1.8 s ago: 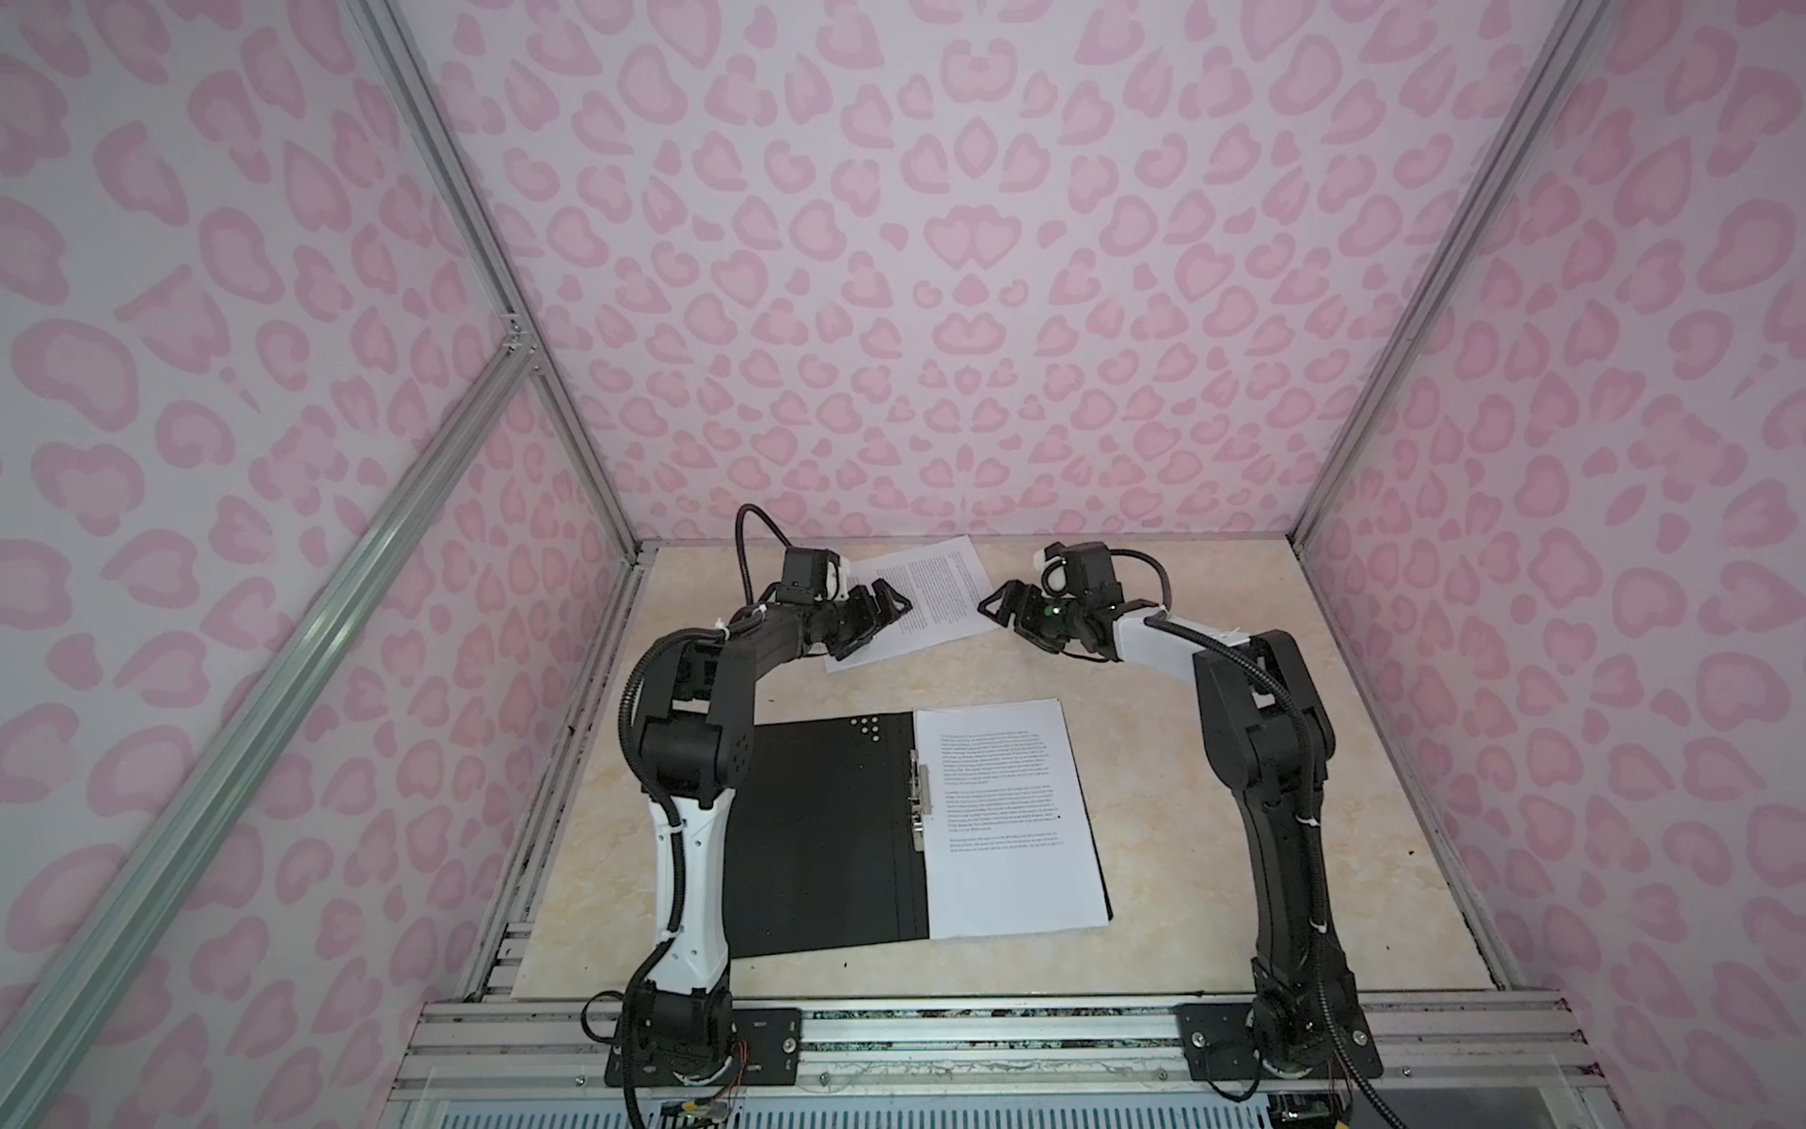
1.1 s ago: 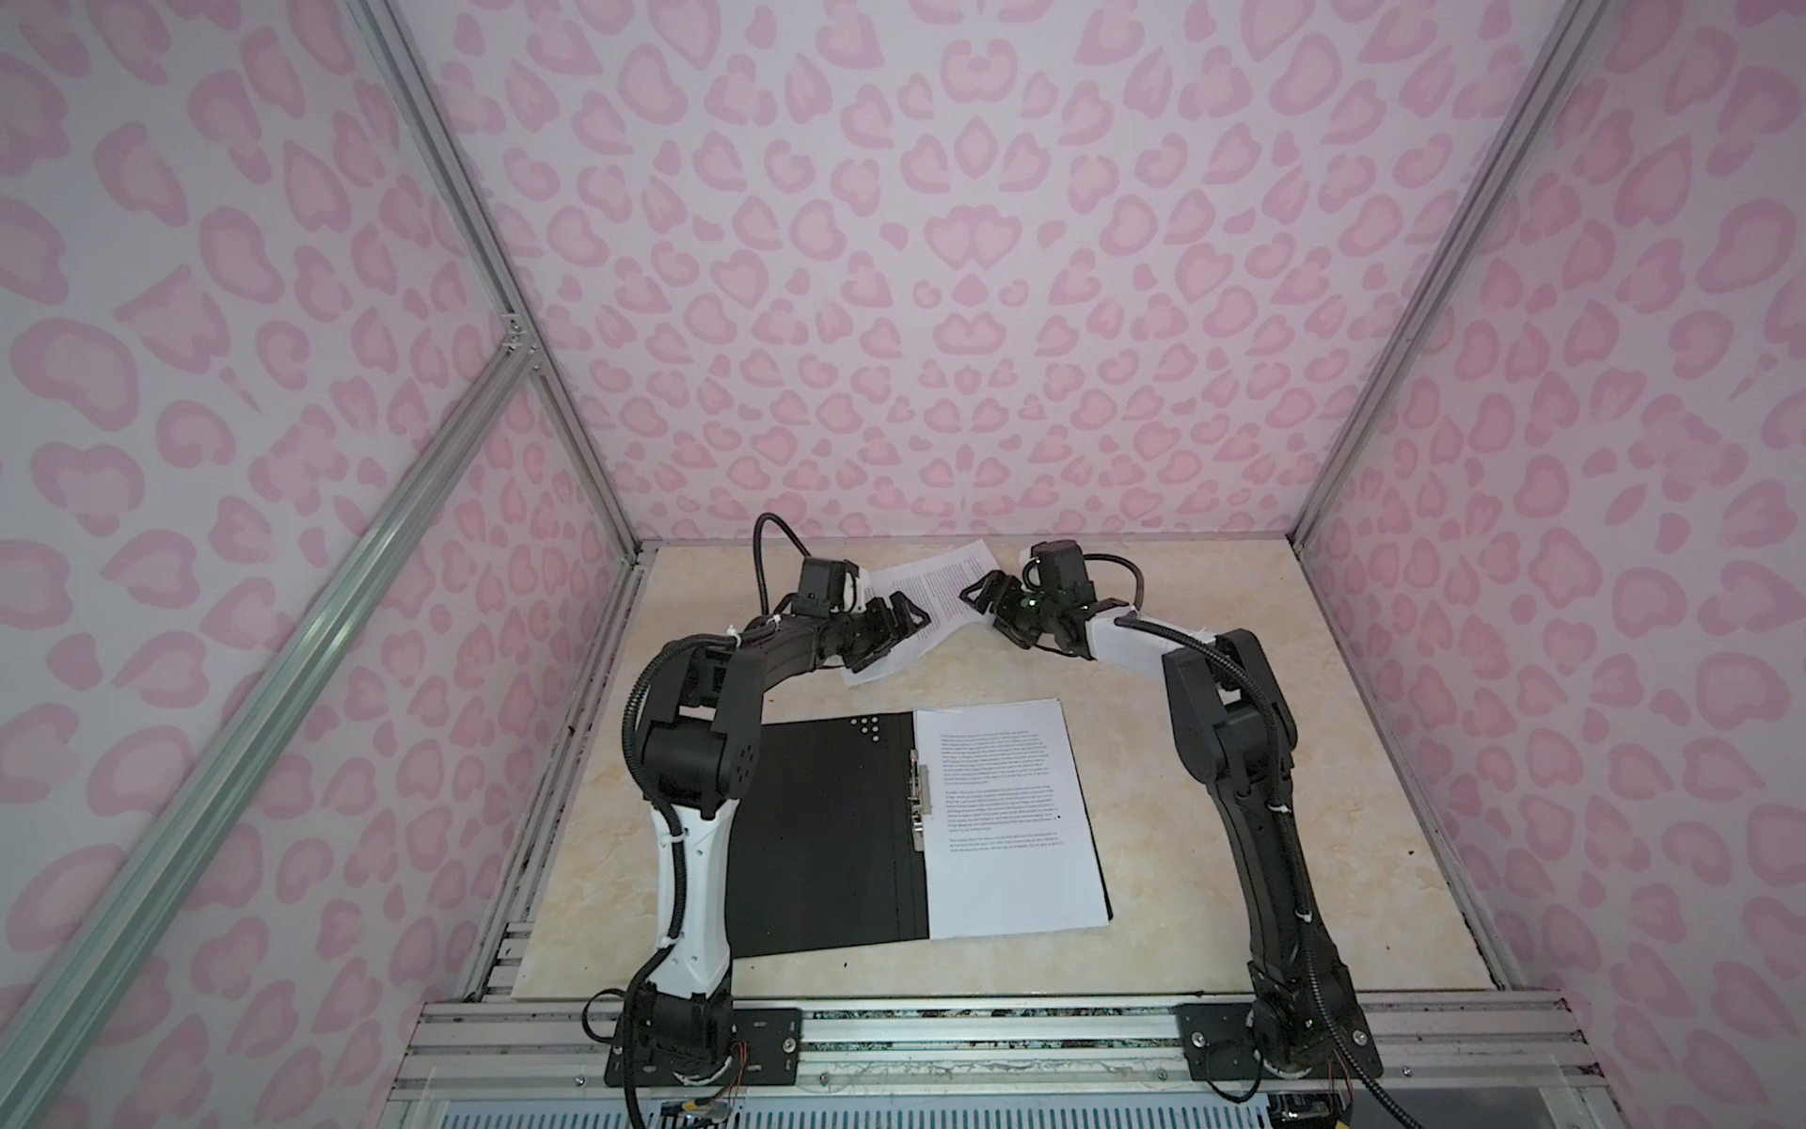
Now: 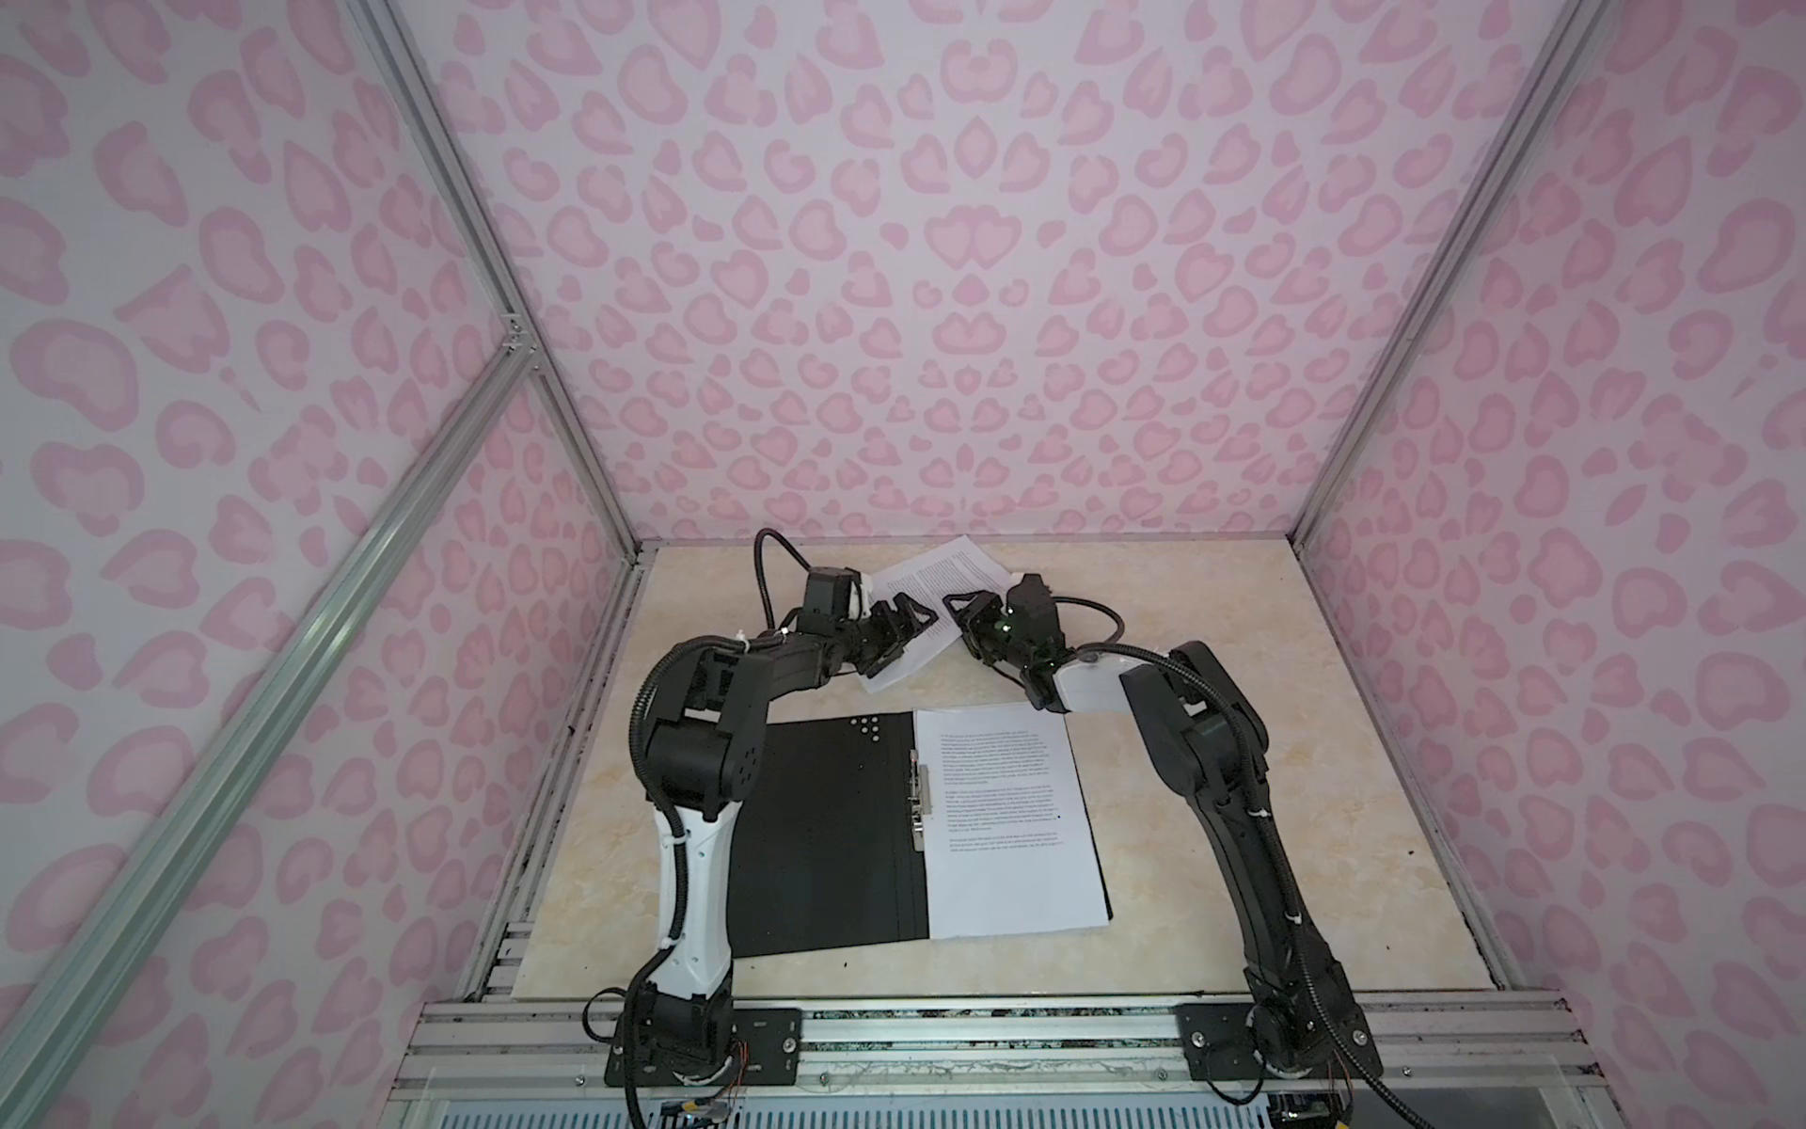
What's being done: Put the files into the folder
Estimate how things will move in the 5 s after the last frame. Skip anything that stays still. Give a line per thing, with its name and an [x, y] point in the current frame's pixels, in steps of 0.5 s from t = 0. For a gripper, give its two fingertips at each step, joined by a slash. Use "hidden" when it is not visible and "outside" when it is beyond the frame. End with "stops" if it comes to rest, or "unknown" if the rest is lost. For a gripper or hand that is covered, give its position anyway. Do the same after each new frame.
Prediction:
white printed paper sheet: [931, 612] [942, 593] [956, 571] [975, 588] [962, 686] [1011, 785] [1023, 821] [1014, 815] stops
robot's left gripper: [905, 651]/[938, 620] [900, 658]/[935, 625] [867, 589]/[911, 568] [820, 677]/[871, 666] [806, 729]/[860, 720] [811, 737]/[865, 726] [814, 740]/[868, 729] [822, 746]/[875, 733] stops
robot's right gripper: [944, 597]/[953, 616] [949, 611]/[949, 612] [967, 535]/[968, 537] [986, 562]/[987, 563] [976, 676]/[978, 676] [1040, 759]/[1042, 759] [1049, 791]/[1051, 791] [1042, 777]/[1044, 777] stops

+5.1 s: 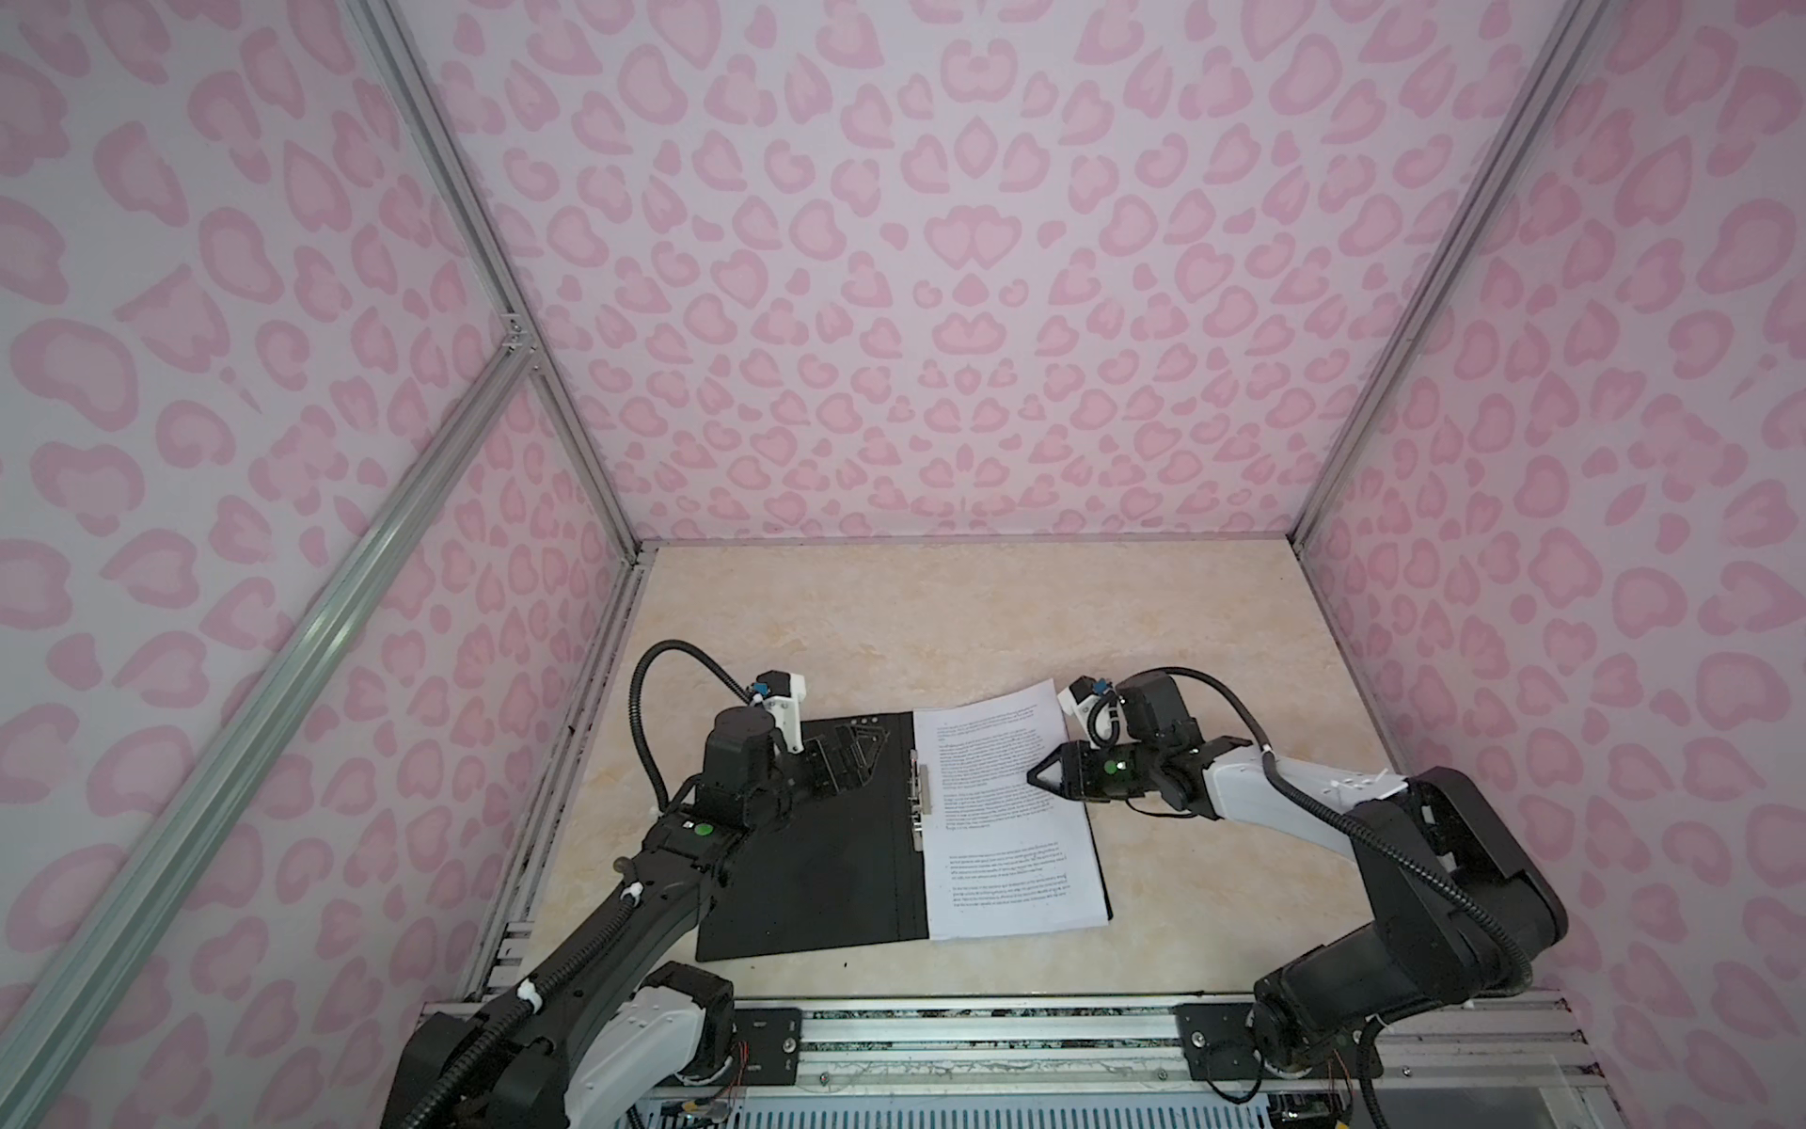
robot's left gripper: [831, 748]/[882, 734] [836, 751]/[887, 737] [901, 757]/[948, 747] [914, 754]/[961, 743] [919, 757]/[964, 746] [924, 753]/[967, 741] [926, 756]/[967, 743] [927, 758]/[968, 745] [929, 760]/[969, 747] [930, 764]/[969, 751] [902, 735]/[945, 735]
robot's right gripper: [1027, 777]/[1042, 779] [1048, 767]/[1084, 769] [1053, 776]/[1106, 778] [1047, 773]/[1097, 776] [1045, 776]/[1095, 780] [1044, 778]/[1093, 782] [1042, 780]/[1093, 784] [1028, 784]/[1078, 784] [1024, 782]/[1074, 781] [1039, 774]/[1091, 775] [1085, 761]/[1135, 776]

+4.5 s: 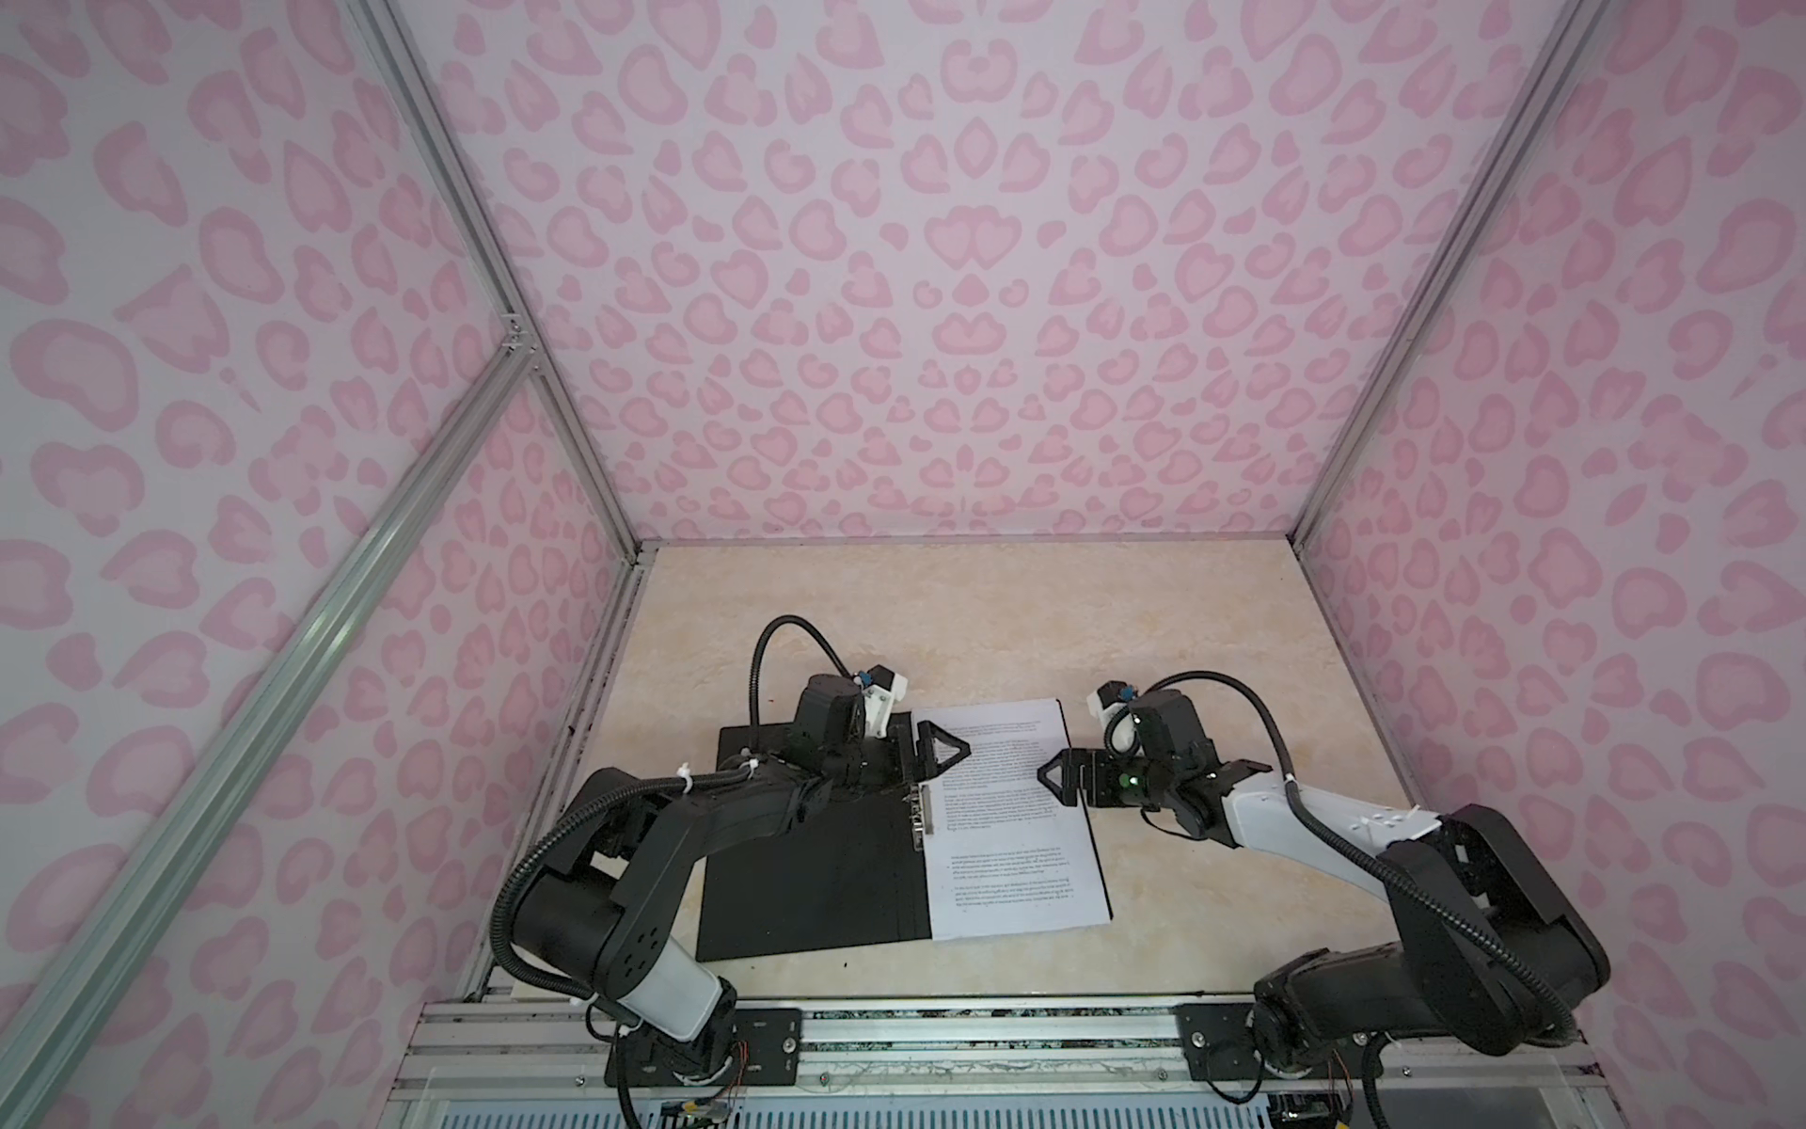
white printed paper sheet: [1007, 816] [1007, 816] [1007, 816] [1010, 817] [1013, 819] [1013, 819] [1013, 819] [1019, 779] [1072, 742] [1099, 746] [1115, 748]
black folder with metal clip: [903, 827] [903, 827] [903, 827] [906, 823] [909, 819] [909, 819] [909, 819] [920, 802] [985, 782] [1008, 774] [1022, 767]
robot's left gripper: [930, 764]/[969, 751] [902, 735]/[945, 735] [789, 838]/[847, 811] [805, 846]/[864, 819] [805, 845]/[864, 822] [805, 847]/[864, 824] [805, 847]/[863, 824] [828, 853]/[883, 836] [864, 833]/[917, 815] [899, 808]/[950, 789] [905, 797]/[956, 780]
robot's right gripper: [1039, 774]/[1091, 775] [1085, 761]/[1135, 776] [1021, 778]/[1059, 782] [896, 780]/[928, 795] [900, 782]/[920, 798] [904, 785]/[914, 794] [910, 799]/[915, 804] [939, 785]/[940, 787] [1002, 760]/[1004, 761] [1020, 747]/[1023, 749] [1028, 730]/[1037, 739]

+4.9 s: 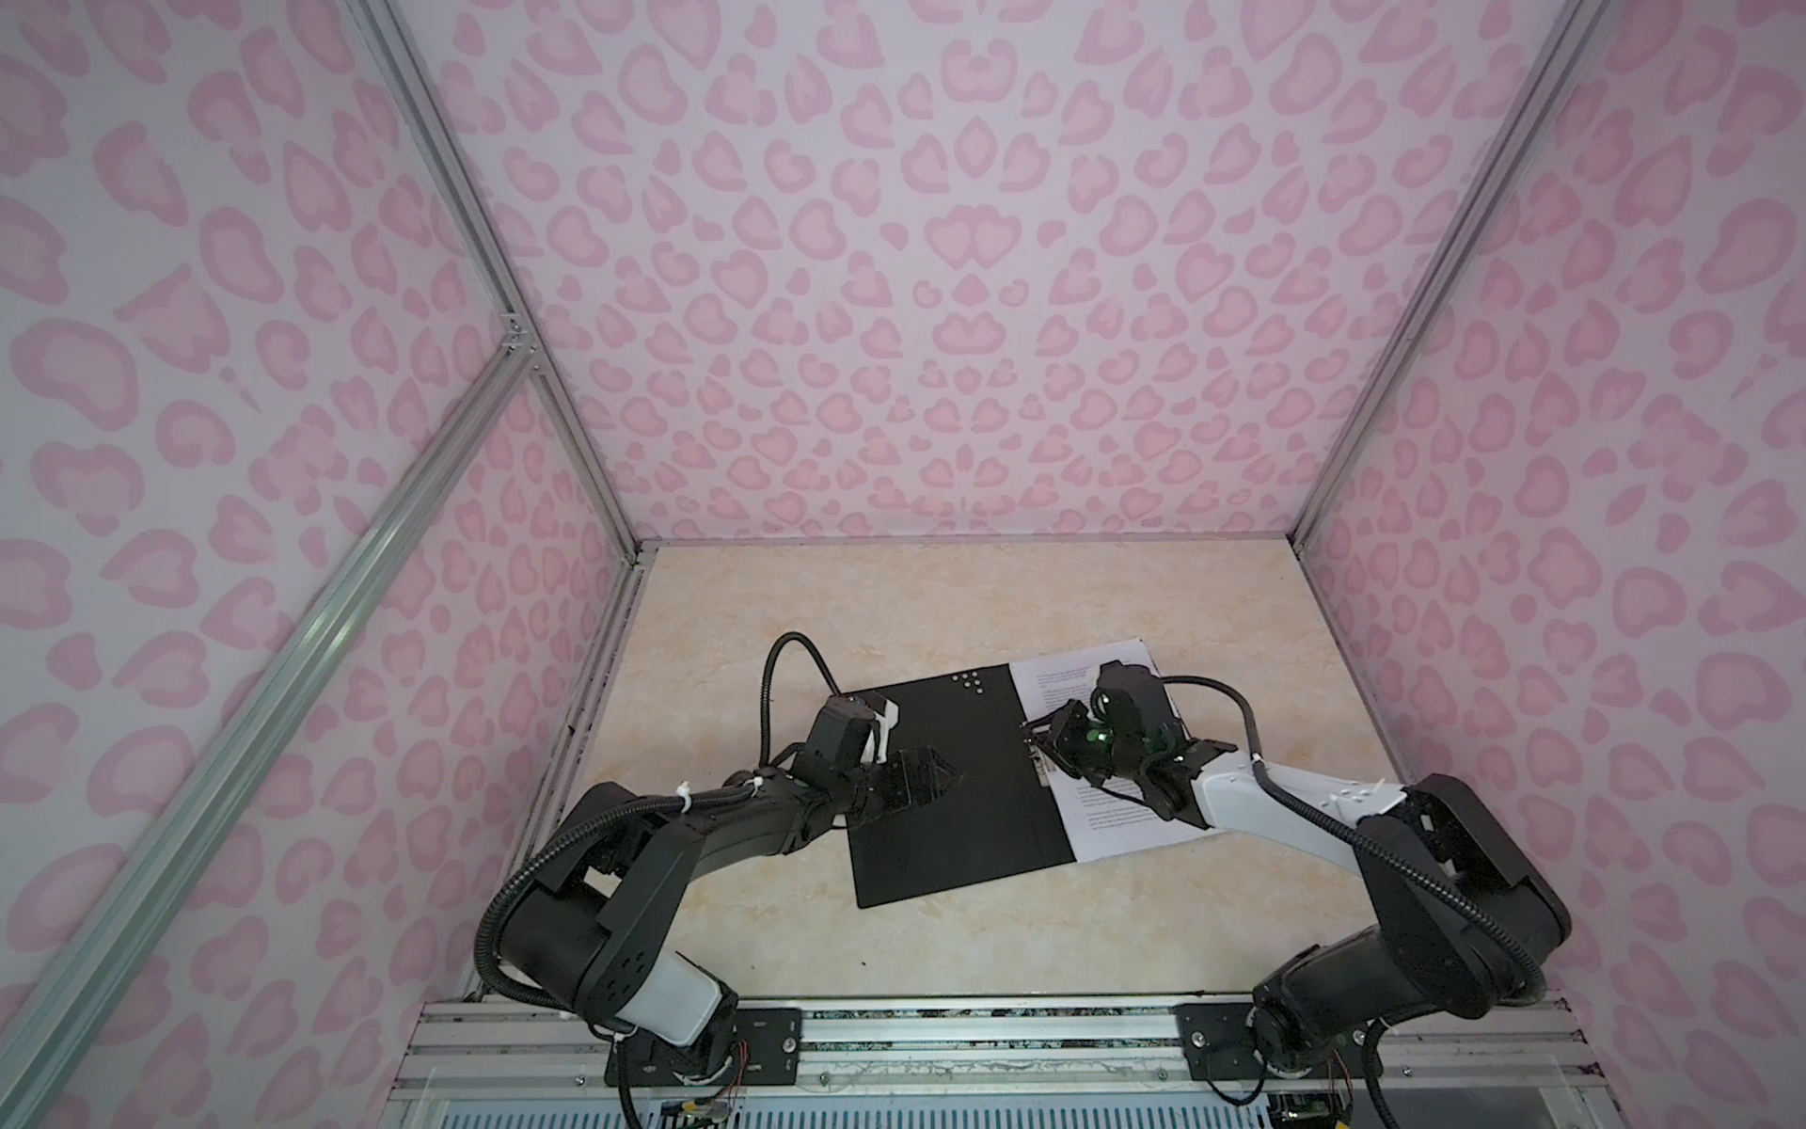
robot's right gripper: [1025, 728]/[1034, 737] [1031, 740]/[1038, 748] [1036, 741]/[1042, 749] [1033, 735]/[1039, 743] [1032, 729]/[1038, 738] [1036, 731]/[1040, 737] [1038, 736]/[1042, 741] [1037, 746]/[1039, 748] [1051, 773]/[1052, 774] stops

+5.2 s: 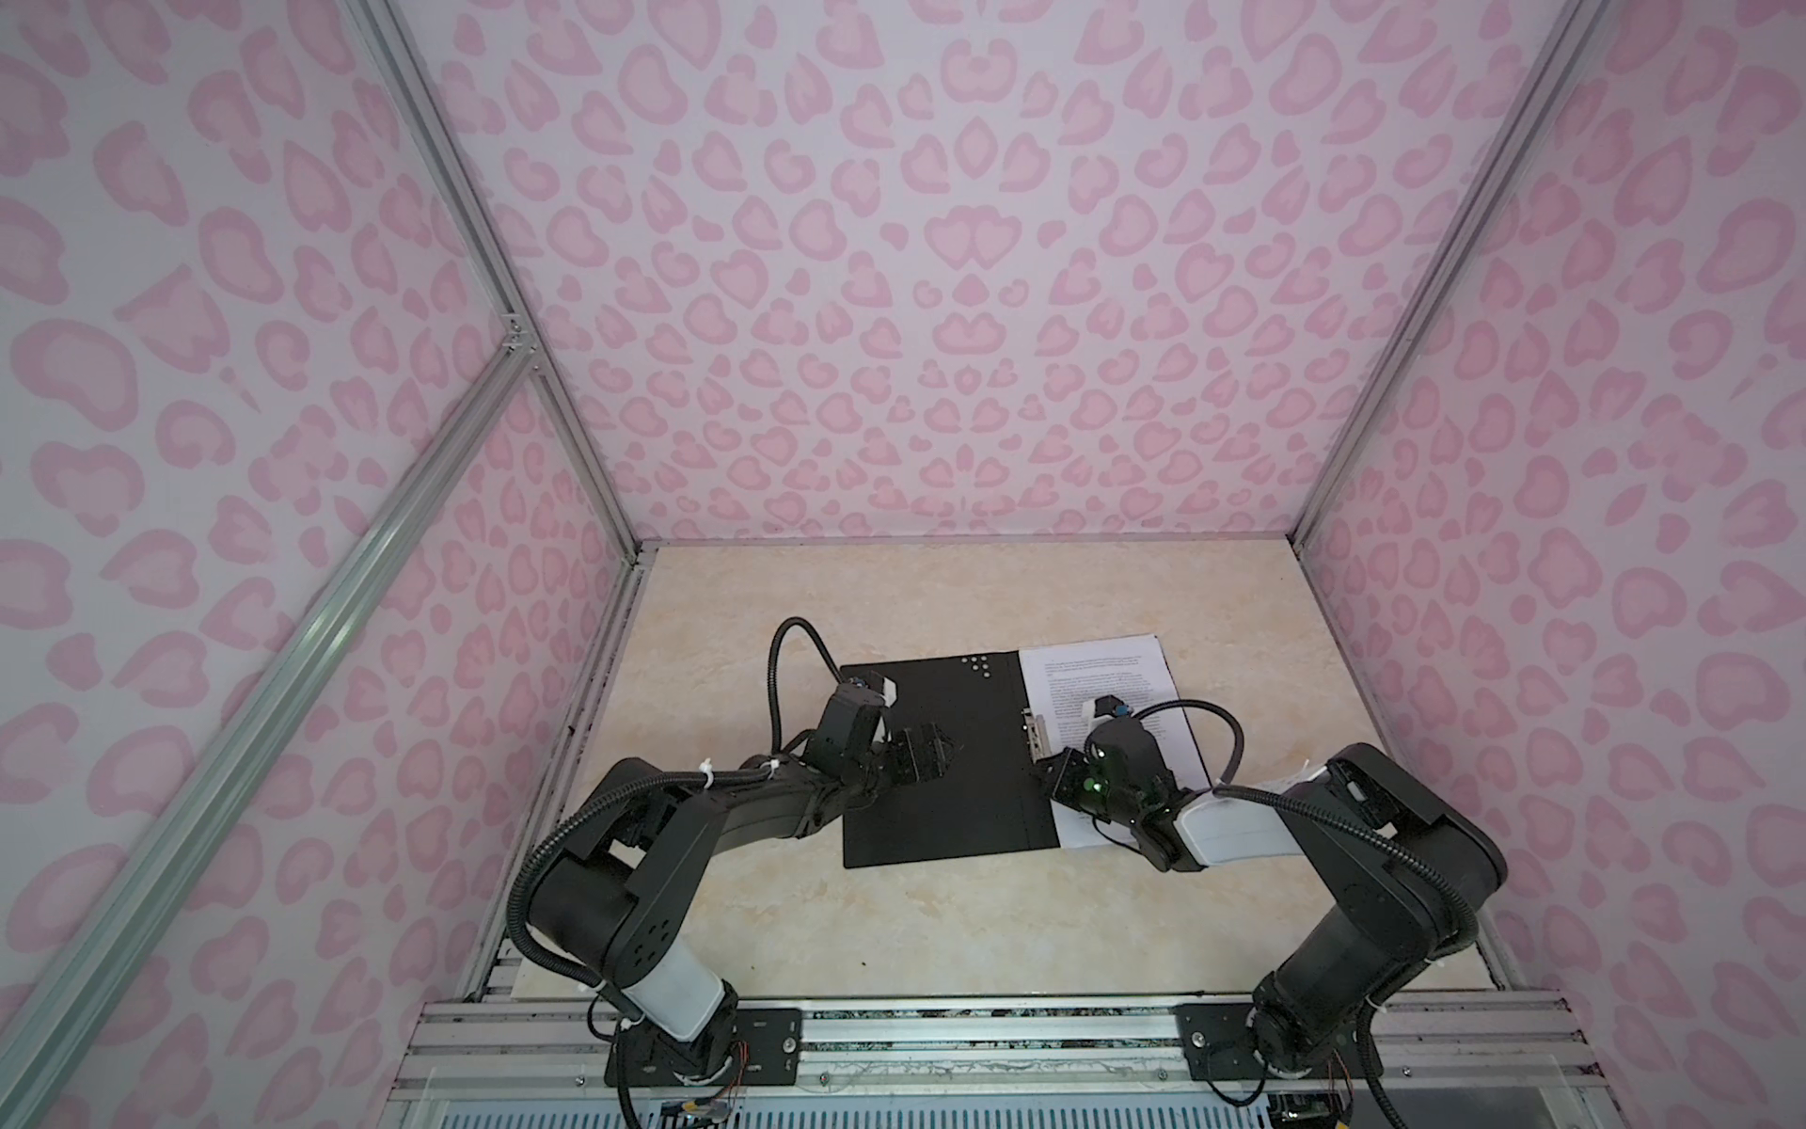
robot's right gripper: [1042, 774]/[1043, 775] [1044, 771]/[1045, 772] [1032, 758]/[1033, 758] [1024, 768]/[1026, 768] [1031, 768]/[1032, 769] [1027, 778]/[1029, 778] [1025, 769]/[1026, 769] [1013, 753]/[1015, 753] [1005, 752]/[1007, 753] [1013, 756]/[1015, 756] [1017, 766]/[1019, 766]

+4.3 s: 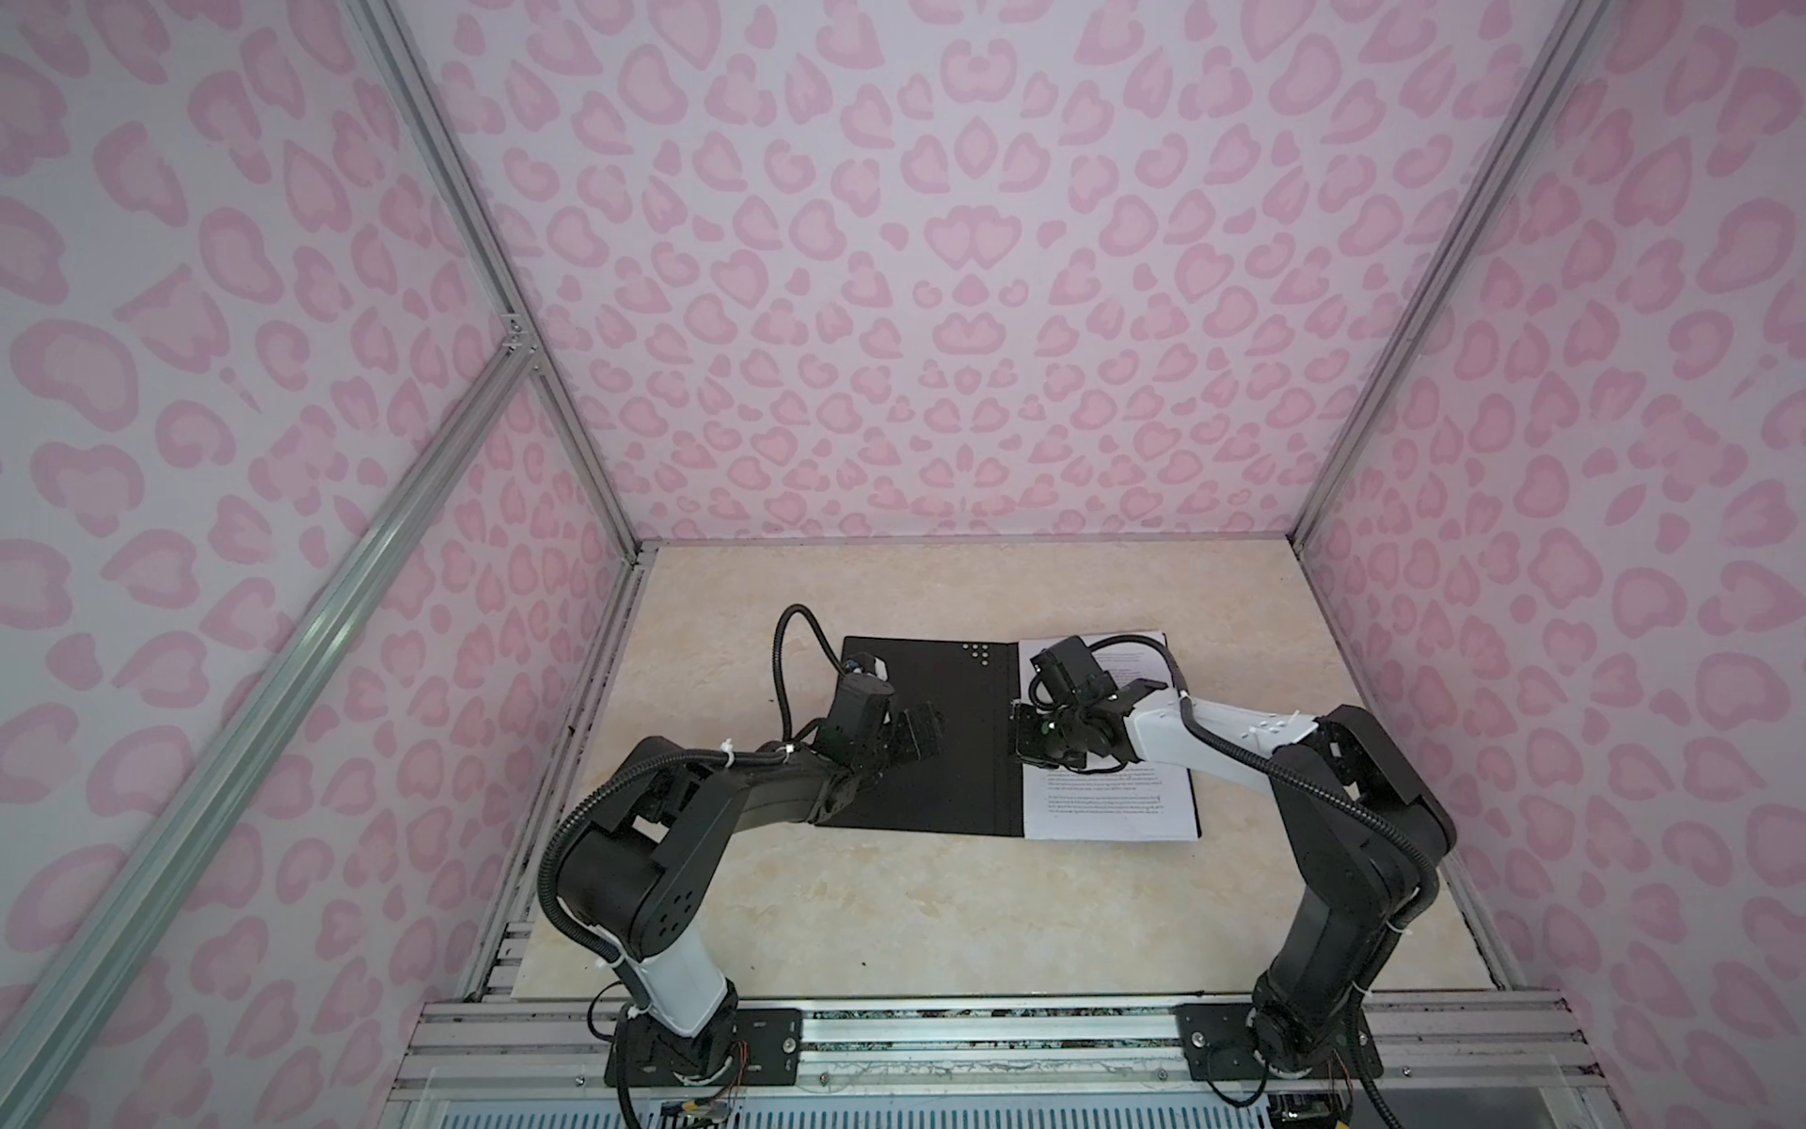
robot's right gripper: [1008, 751]/[1009, 752] [1014, 759]/[1015, 759] [1026, 778]/[1027, 779] [1028, 783]/[1029, 783] [1005, 776]/[1007, 776] [1006, 762]/[1007, 762] [1008, 758]/[1012, 758] [1008, 745]/[1016, 747] [1028, 745]/[1042, 750] [1046, 730]/[1058, 737] [1042, 726]/[1049, 732]

